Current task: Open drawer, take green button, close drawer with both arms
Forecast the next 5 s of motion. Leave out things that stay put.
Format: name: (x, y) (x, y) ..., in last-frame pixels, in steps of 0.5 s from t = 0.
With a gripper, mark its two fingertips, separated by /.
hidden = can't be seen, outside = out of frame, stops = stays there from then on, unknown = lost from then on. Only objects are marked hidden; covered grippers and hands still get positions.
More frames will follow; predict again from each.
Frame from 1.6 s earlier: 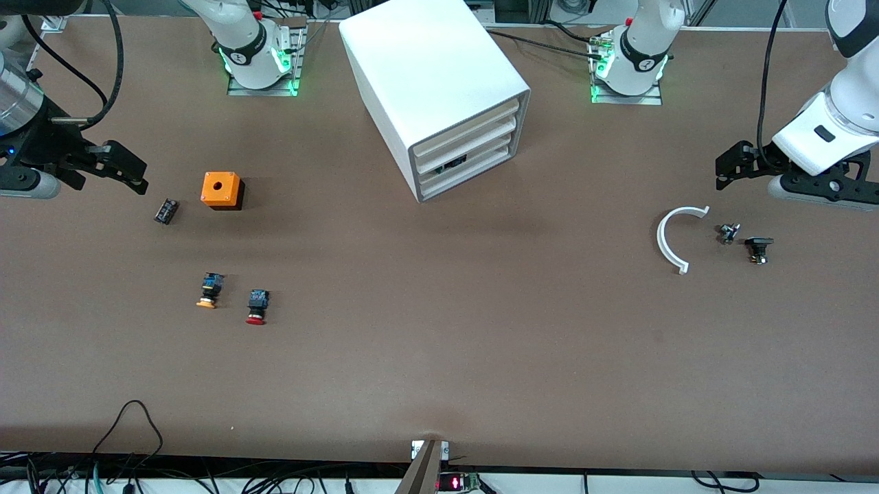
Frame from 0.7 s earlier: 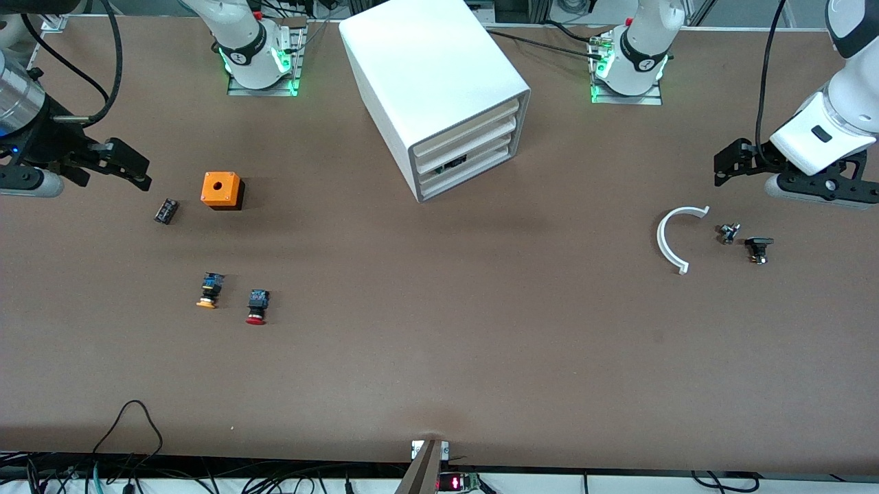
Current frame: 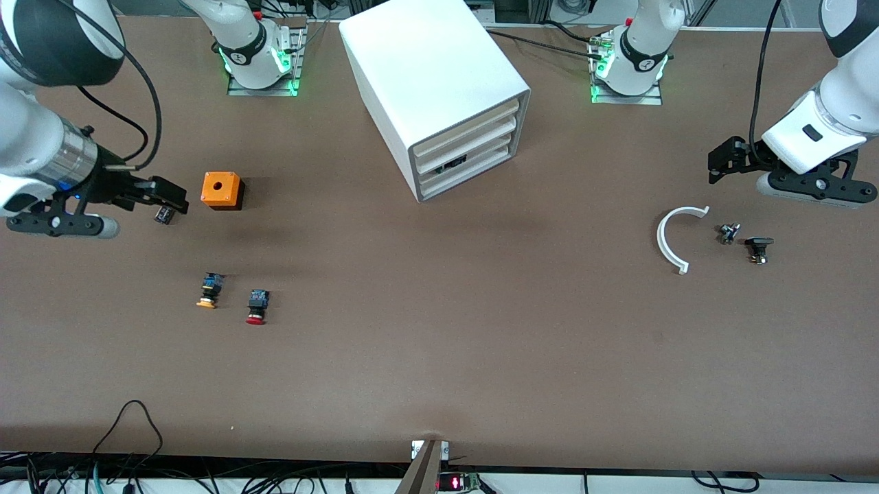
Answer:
white drawer: (445, 134) (445, 134) (445, 134) (445, 134) (445, 134) (445, 134) (445, 134) (446, 136) (446, 137) (464, 162) (484, 188)
green push button: (450, 165) (450, 165) (450, 165) (450, 165) (450, 165) (450, 165) (450, 165) (451, 165) (452, 166) (471, 194) (492, 225)
robot's left gripper: (712, 179)/(767, 188) (681, 162)/(730, 173) (601, 162)/(632, 183) (536, 190)/(557, 212) (497, 168)/(508, 187) (491, 154)/(500, 172) (479, 153)/(484, 163) (477, 148)/(480, 157) (479, 153)/(480, 157) (506, 190)/(508, 193) (521, 213)/(523, 216)
robot's right gripper: (135, 206)/(184, 209) (166, 235)/(211, 237) (203, 256)/(246, 256) (223, 270)/(264, 269) (254, 273)/(295, 274) (286, 278)/(326, 283) (320, 271)/(358, 284) (351, 262)/(384, 284) (368, 257)/(397, 286) (379, 254)/(402, 288) (409, 240)/(431, 275)

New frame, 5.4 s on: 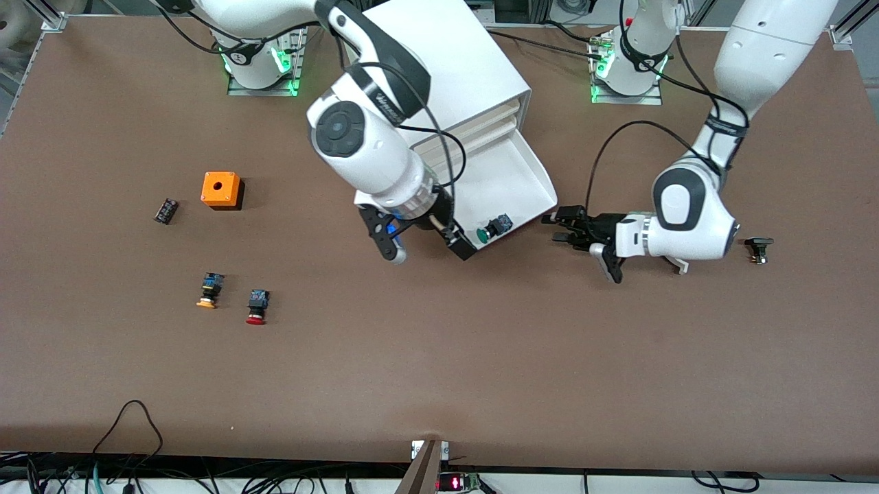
green push button: (494, 228) (494, 228) (494, 228) (494, 228) (493, 229) (494, 225) (470, 240) (396, 282) (324, 303) (300, 309) (304, 309)
robot's left gripper: (541, 220)/(551, 236) (608, 212)/(632, 235) (675, 211)/(719, 229) (705, 211)/(756, 227) (726, 216)/(781, 229) (733, 202)/(787, 209) (730, 197)/(783, 203) stops
robot's right gripper: (449, 218)/(471, 252) (478, 207)/(500, 236) (488, 205)/(509, 233) (488, 209)/(509, 236) (491, 218)/(504, 236) (498, 216)/(507, 229) (472, 229)/(484, 241) (397, 275)/(412, 283) (316, 296)/(333, 299) (290, 303)/(306, 305) (298, 303)/(313, 303)

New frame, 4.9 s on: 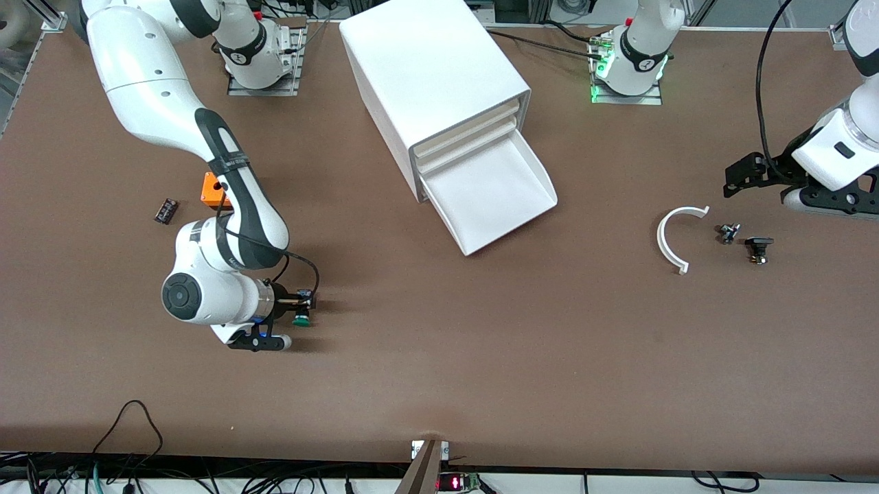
white drawer: (486, 191) (486, 191) (486, 191) (486, 191) (486, 191) (486, 191) (486, 191) (486, 191) (486, 191) (471, 171) (449, 140)
robot's left gripper: (726, 193)/(779, 199) (726, 193)/(779, 199) (727, 193)/(779, 199) (727, 193)/(779, 199) (719, 189)/(771, 195) (609, 188)/(645, 203) (560, 233)/(590, 243) (506, 249)/(539, 241) (500, 251)/(532, 239) (477, 226)/(508, 213) (450, 185)/(483, 176)
robot's right gripper: (297, 303)/(312, 304) (300, 301)/(314, 301) (275, 308)/(308, 309) (227, 318)/(267, 319) (163, 288)/(207, 288) (117, 230)/(166, 231) (91, 214)/(141, 218) (86, 181)/(138, 184) stops

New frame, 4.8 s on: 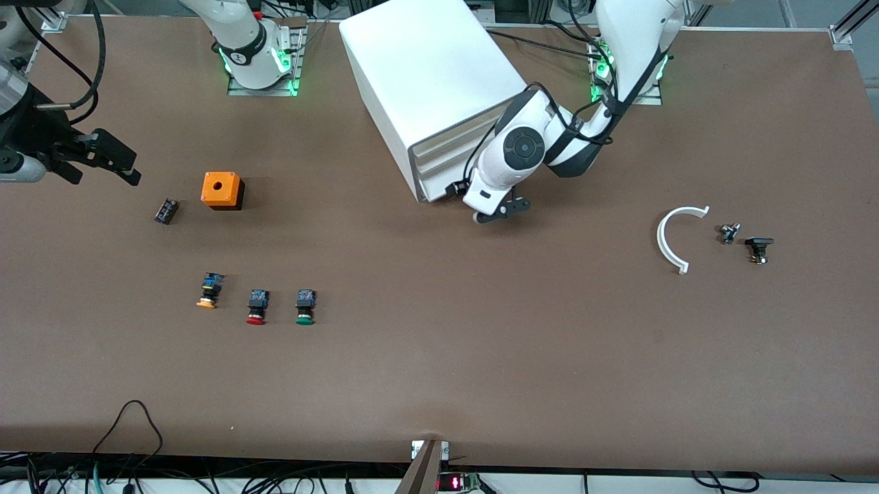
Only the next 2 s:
robot's left gripper: (454, 194)/(487, 184) (450, 182)/(483, 173) (446, 177)/(479, 168) (453, 195)/(488, 187) (520, 228)/(561, 224)

